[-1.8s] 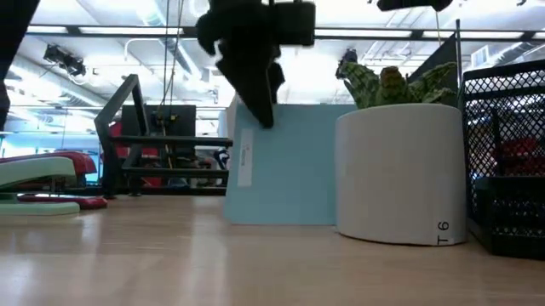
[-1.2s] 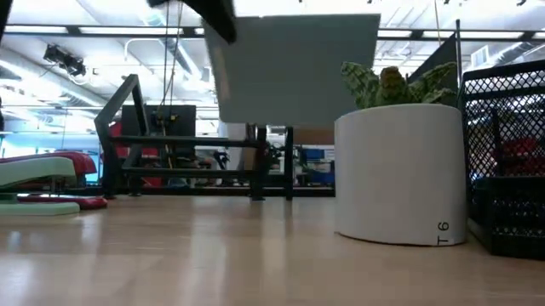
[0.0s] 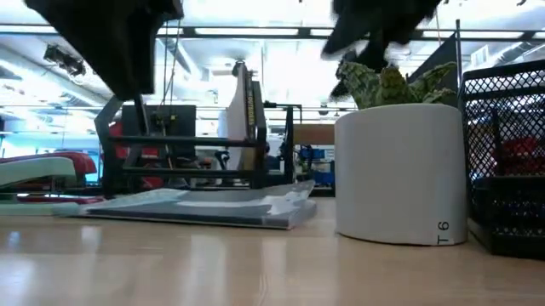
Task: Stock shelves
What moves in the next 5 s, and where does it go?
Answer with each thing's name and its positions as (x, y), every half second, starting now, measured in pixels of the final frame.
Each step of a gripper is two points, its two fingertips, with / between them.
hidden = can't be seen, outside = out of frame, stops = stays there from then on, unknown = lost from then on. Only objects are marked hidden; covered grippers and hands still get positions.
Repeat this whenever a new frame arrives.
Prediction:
book with light blue back cover: (194, 208) (194, 208) (186, 212) (177, 216) (169, 220) stops
Acadia book: (238, 126) (238, 126) (238, 126) (238, 126) (238, 126) (237, 126) (236, 126) (234, 120) (229, 89) (233, 38) (209, 32)
left gripper: (122, 100)/(147, 94) (127, 211)/(135, 207) (163, 181)/(169, 177) (200, 152)/(204, 146) (237, 122)/(239, 116) (235, 110)/(240, 106) (233, 98)/(241, 96) (232, 82)/(241, 81) (235, 52)/(242, 50) outside outside
right gripper: (323, 56)/(331, 96) (318, 207)/(329, 204) outside outside outside outside outside outside outside outside outside

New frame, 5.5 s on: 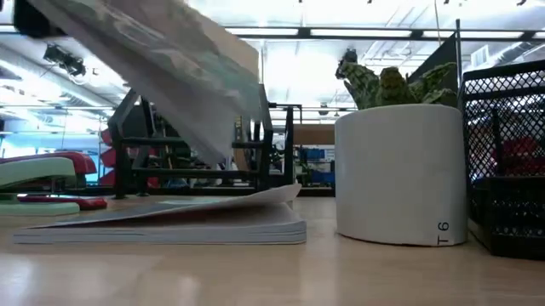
book with light blue back cover: (169, 220) (169, 222) (165, 224) (162, 224) (161, 226) stops
Acadia book: (162, 64) (171, 120) (181, 155) (196, 165) (201, 180) (197, 201) (196, 210) stops
thick black paperback: (240, 129) (240, 129) (240, 129) (240, 129) (240, 129) (240, 129) (240, 129) (240, 129) (233, 122) (231, 39) (236, 14)
mint green stapler: (27, 187) (31, 188) (36, 191) (40, 190) stops
left gripper: (94, 7)/(102, 0) (133, 78)/(142, 63) (156, 119)/(166, 100) (149, 139)/(169, 92) outside outside outside (221, 114)/(244, 116) (221, 116)/(236, 122) (224, 25)/(240, 30) outside

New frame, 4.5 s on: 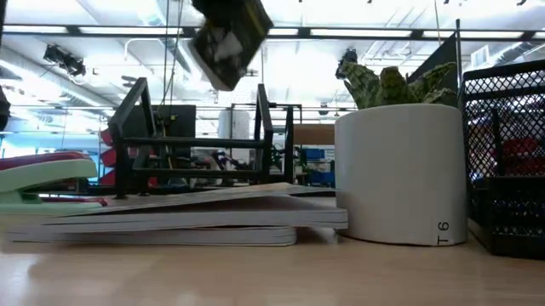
thick black paperback: (231, 39) (236, 14) (202, 61) (188, 126) (190, 158) (197, 140) (206, 140) (197, 185) (196, 190) stops
left gripper: (224, 25)/(240, 30) outside (185, 56)/(200, 31) (174, 125)/(189, 99) (183, 160)/(200, 134) (196, 143)/(213, 115) (191, 144)/(212, 105) (152, 194)/(181, 129) outside outside outside

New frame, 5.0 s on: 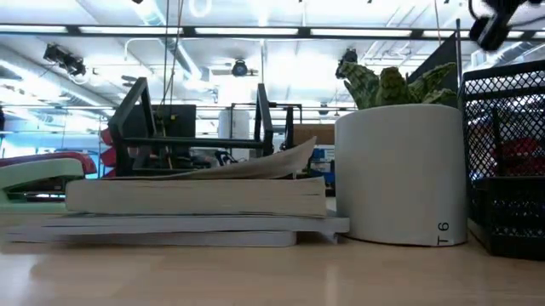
left gripper: outside (181, 22)/(184, 18) (168, 50)/(169, 39) (156, 77)/(155, 60) (150, 88)/(149, 72) (149, 88)/(150, 79) (147, 90)/(153, 77) stops
right gripper: outside (425, 9)/(427, 15) (425, 35)/(428, 43) (424, 62)/(429, 70) (425, 69)/(429, 78) (426, 62)/(428, 73) (434, 41)/(445, 77) (437, 34)/(451, 78) stops

